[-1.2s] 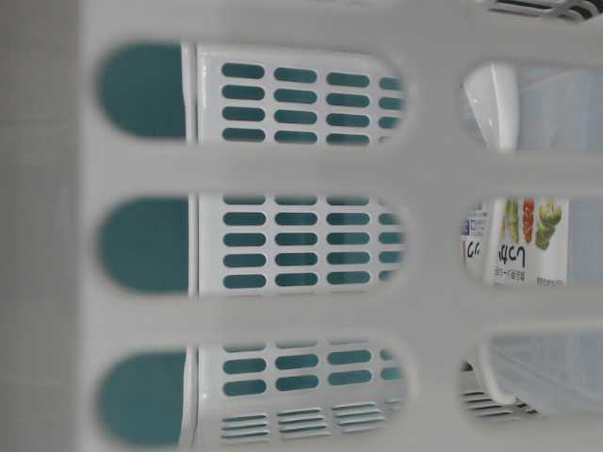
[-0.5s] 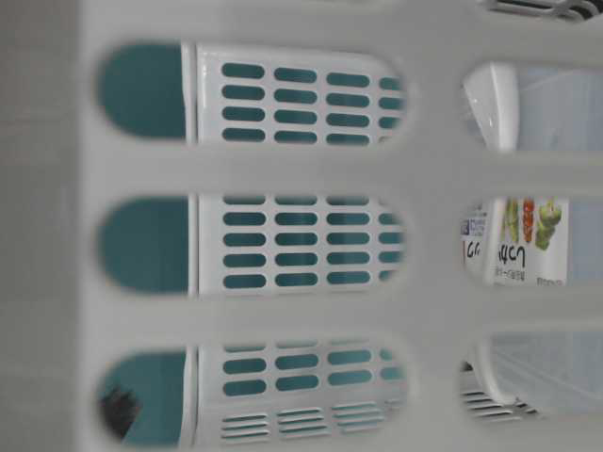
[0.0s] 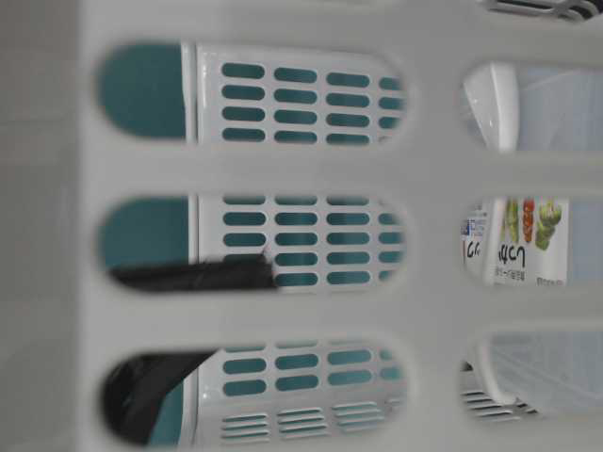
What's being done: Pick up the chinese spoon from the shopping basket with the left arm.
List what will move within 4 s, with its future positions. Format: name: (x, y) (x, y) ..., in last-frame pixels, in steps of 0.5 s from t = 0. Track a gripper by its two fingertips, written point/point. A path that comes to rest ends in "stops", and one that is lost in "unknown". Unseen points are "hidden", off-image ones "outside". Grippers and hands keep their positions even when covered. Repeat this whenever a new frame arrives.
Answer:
white chinese spoon: (492, 193) (492, 193) (492, 193) (501, 172) hidden hidden hidden hidden hidden
black robot gripper: (270, 262)/(275, 294) (498, 211)/(500, 232) (574, 213)/(577, 241) (532, 207)/(534, 232) outside outside outside outside outside

